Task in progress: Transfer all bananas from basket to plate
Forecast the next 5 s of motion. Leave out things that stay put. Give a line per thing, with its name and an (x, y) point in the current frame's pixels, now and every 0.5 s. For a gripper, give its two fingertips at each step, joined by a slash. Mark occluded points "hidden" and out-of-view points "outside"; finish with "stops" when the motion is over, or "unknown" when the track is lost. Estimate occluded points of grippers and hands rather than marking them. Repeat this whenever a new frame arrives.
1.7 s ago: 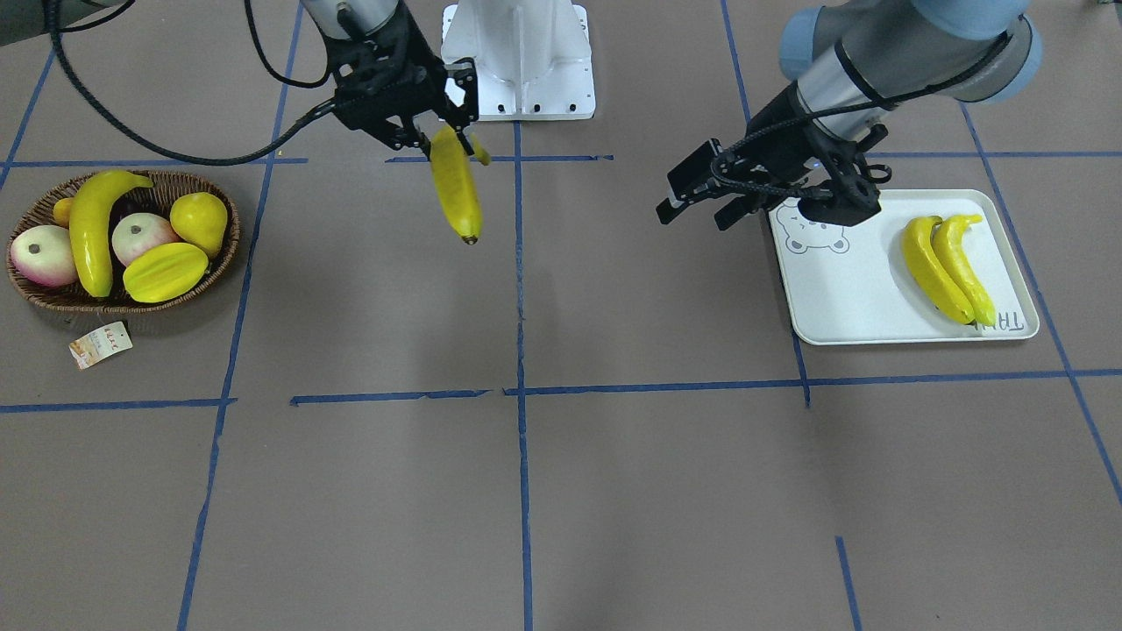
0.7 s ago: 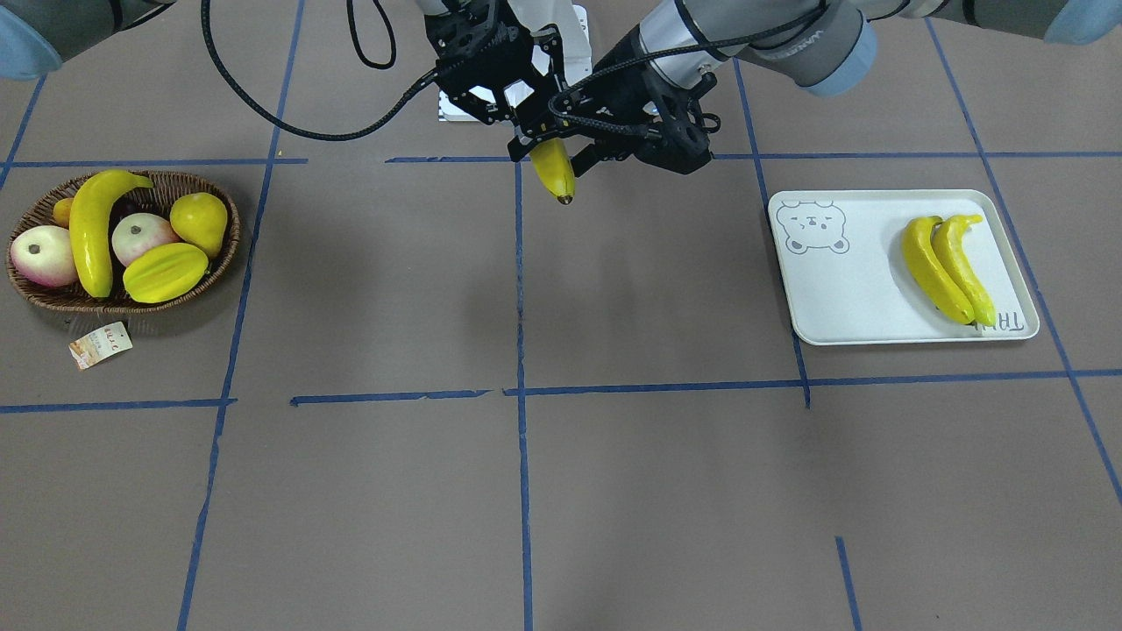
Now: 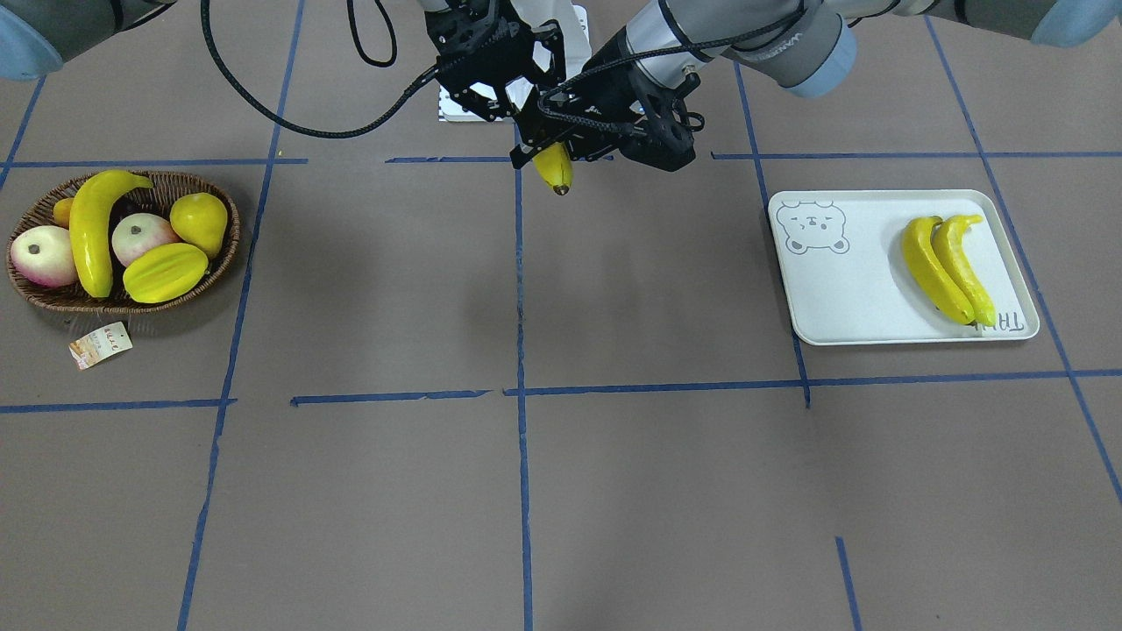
yellow banana: (550, 156) (602, 174) (654, 192) (727, 213) (807, 235) (887, 257) stops
robot's left gripper: (542, 170)/(515, 163) (543, 174)/(523, 169) (629, 217)/(610, 219) (801, 255)/(783, 261) (886, 247)/(869, 256) (906, 266)/(887, 277) (908, 247)/(859, 269) (882, 225)/(829, 246) (858, 219)/(803, 241) stops
robot's right gripper: (558, 116)/(531, 131) (569, 91)/(513, 124) (550, 69)/(486, 109) (506, 101)/(439, 136) (495, 114)/(427, 146) (491, 118)/(424, 150) (430, 136)/(362, 160) (303, 141)/(236, 151) (150, 165)/(92, 167) (89, 202)/(38, 200) (113, 205)/(60, 203)

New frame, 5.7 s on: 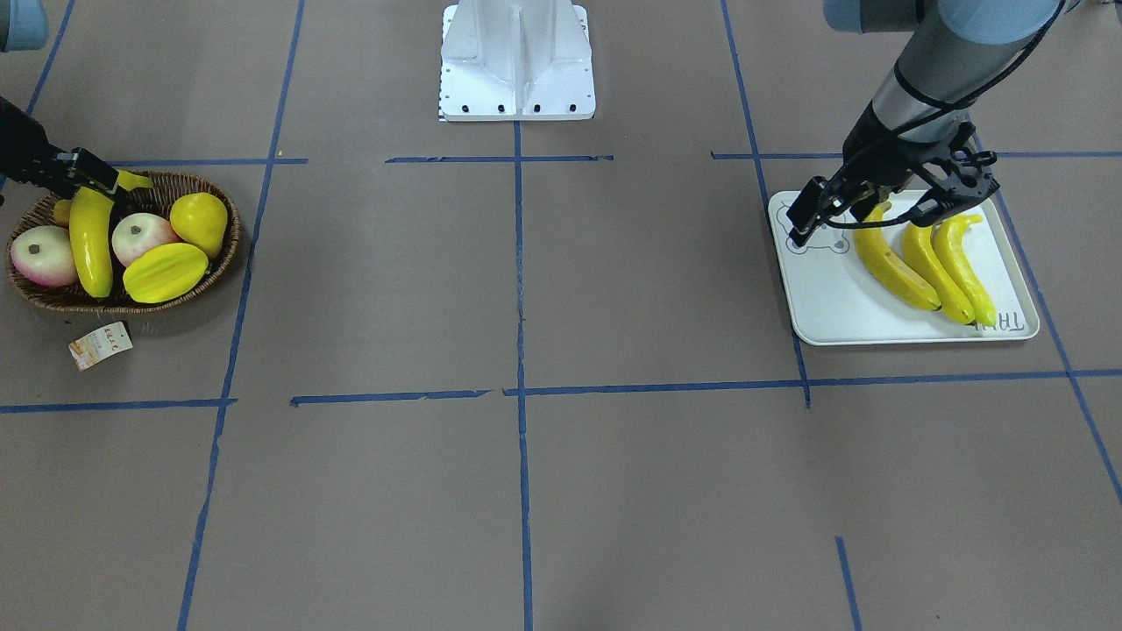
yellow banana: (95, 226) (89, 225) (84, 223) (177, 223) (378, 224) (459, 209) (509, 191) (559, 172) (592, 187) (626, 202) (676, 217)
robot's left gripper: (853, 219)/(797, 240) (852, 219)/(796, 241) (836, 219)/(780, 240) (784, 215)/(725, 226) (694, 218)/(640, 217) (624, 211)/(572, 206) (592, 190)/(541, 183) (569, 181)/(522, 175) (551, 183)/(530, 181) (566, 193)/(545, 193) (672, 229)/(650, 233)
robot's right gripper: (124, 199)/(74, 195) (117, 197)/(93, 196) (92, 176)/(70, 178) (181, 207)/(156, 214) (388, 192)/(359, 204) (509, 145)/(483, 160) (546, 131)/(519, 146) (553, 128)/(526, 143) (554, 126)/(520, 145) (560, 92)/(497, 131) (517, 89)/(451, 128)

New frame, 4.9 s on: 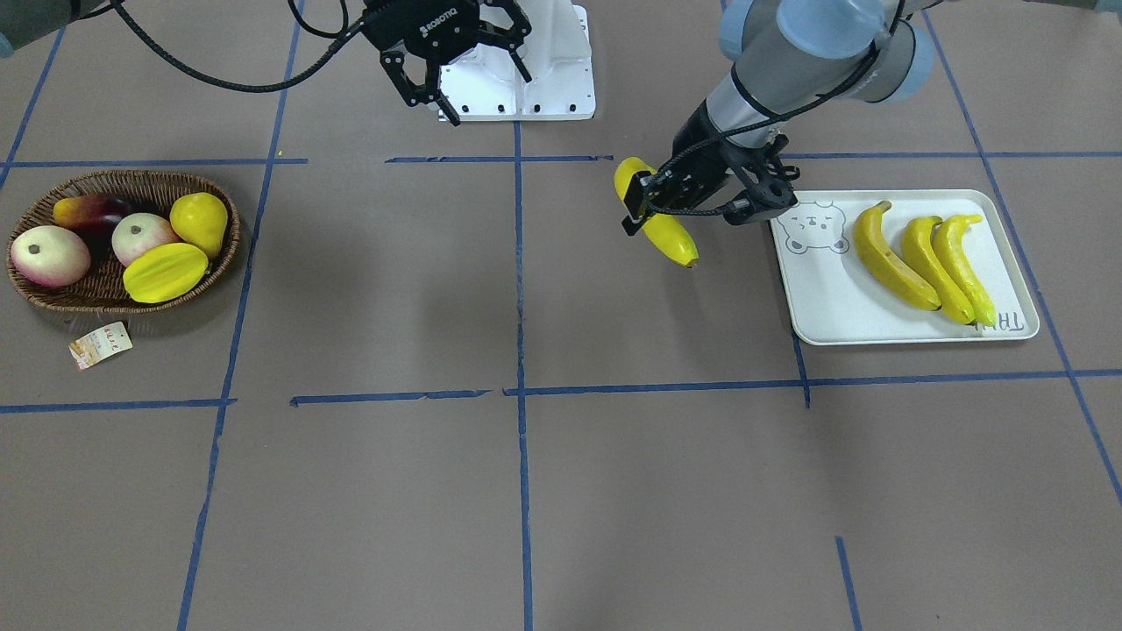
yellow banana: (652, 214) (766, 230) (818, 243) (835, 253) (851, 263) (859, 268) stops
robot's left gripper: (650, 226)/(628, 230) (773, 243)/(749, 249) (848, 252)/(824, 259) (876, 245)/(829, 261) (913, 238)/(851, 251) (1060, 231)/(987, 238) outside outside outside stops
robot's right gripper: (526, 82)/(461, 122) (486, 114)/(419, 148) (457, 129)/(388, 160) (346, 176)/(273, 201) (148, 248)/(55, 270) outside outside outside outside outside outside

